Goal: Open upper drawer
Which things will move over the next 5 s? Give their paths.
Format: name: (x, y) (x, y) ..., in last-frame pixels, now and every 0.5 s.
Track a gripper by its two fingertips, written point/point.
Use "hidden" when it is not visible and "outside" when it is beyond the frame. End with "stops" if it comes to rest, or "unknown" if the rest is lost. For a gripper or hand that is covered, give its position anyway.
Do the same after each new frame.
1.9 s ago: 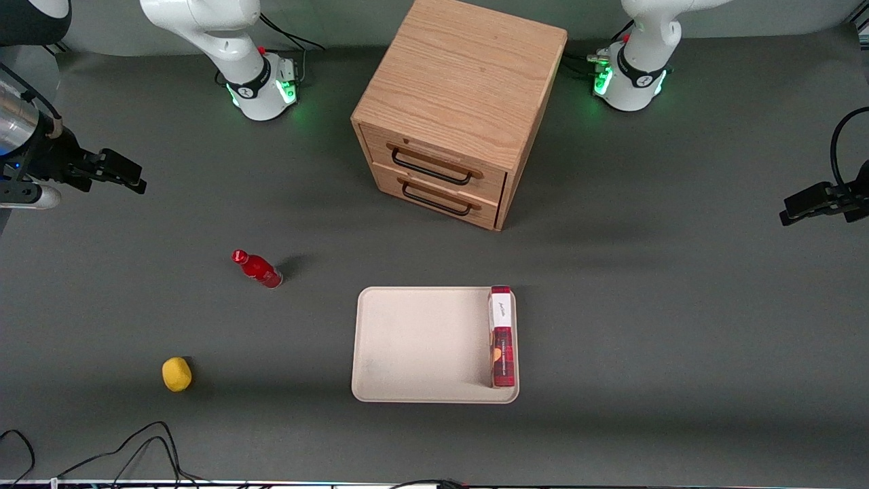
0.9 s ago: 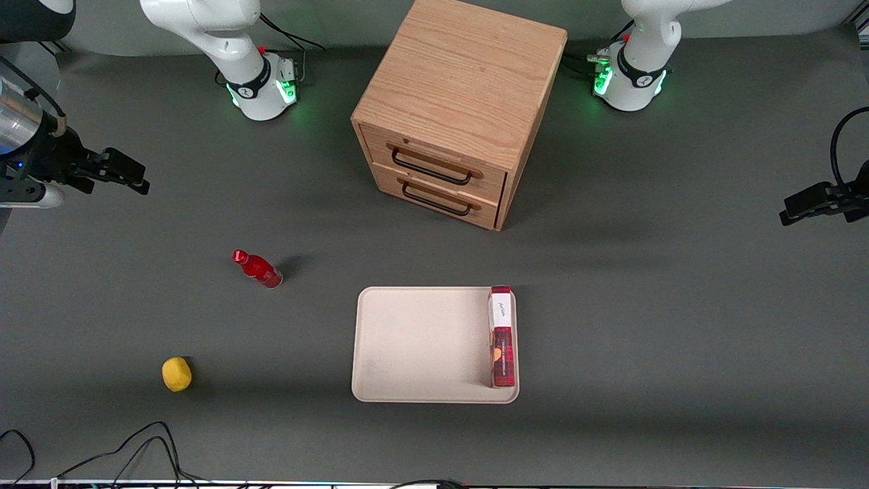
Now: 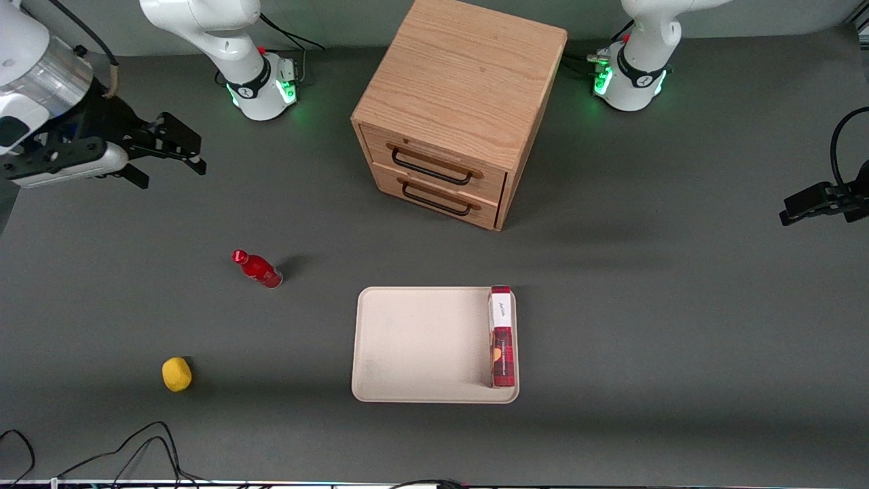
gripper: (150, 183)/(202, 171) (203, 190)/(255, 172) (262, 213)/(308, 189) (314, 229)/(354, 198) (369, 218)/(399, 182) (400, 203)/(422, 163) (405, 200)/(422, 160) (412, 204)/(429, 164) (417, 209)/(433, 170) stops

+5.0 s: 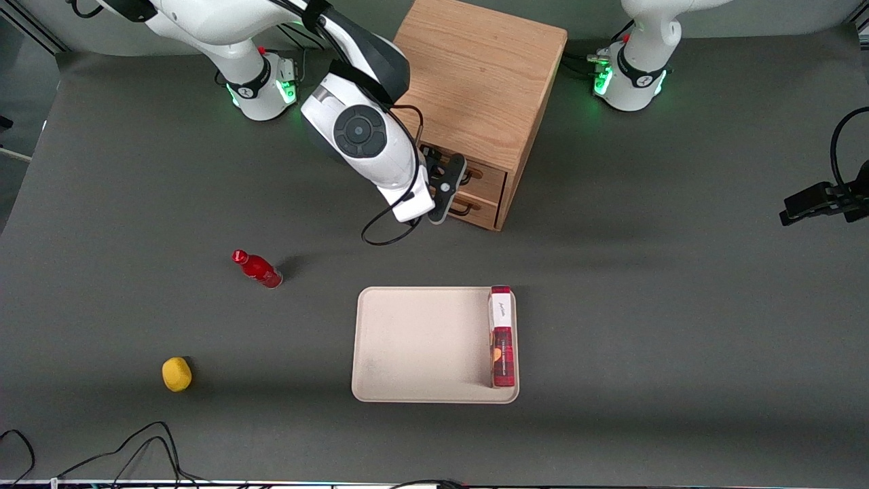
wooden upper drawer with black handle: (454, 117) (452, 121) (449, 127) (445, 136) (441, 146) (437, 155) (432, 165) (428, 175) (425, 183) (421, 191) (417, 200)
gripper: (419, 213)/(435, 174) (418, 216)/(434, 178) (408, 228)/(425, 190) (403, 240)/(422, 202) (397, 251)/(417, 214) (391, 261)/(412, 224) (385, 271)/(406, 233) (381, 284)/(402, 246) (377, 294)/(398, 255) (373, 301)/(394, 261) (363, 310)/(385, 270)

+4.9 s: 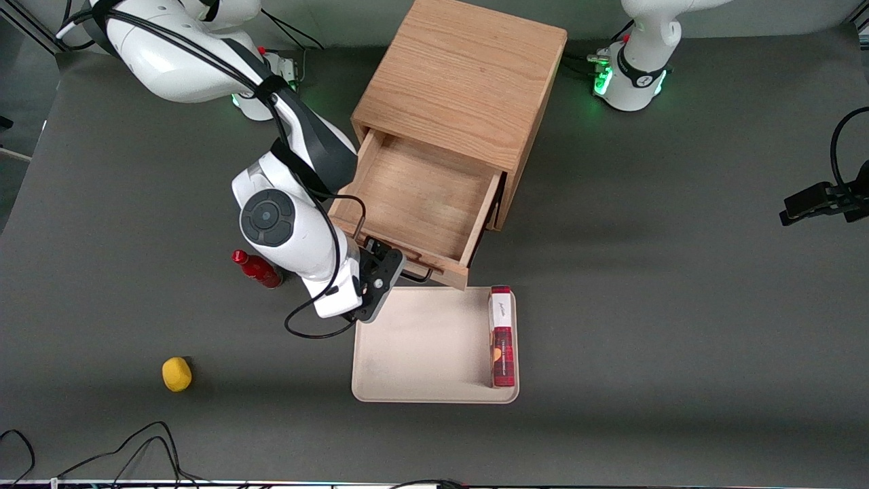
wooden upper drawer with black handle: (418, 198) (415, 206) (411, 213) stops
gripper: (365, 308)/(387, 268) (357, 315)/(380, 275) (350, 323)/(374, 284) (347, 325)/(371, 285) (330, 323)/(359, 283) (291, 319)/(326, 282) (234, 268)/(276, 237) (164, 214)/(215, 202) (143, 189)/(192, 192) (129, 187)/(174, 194) (105, 165)/(152, 168)

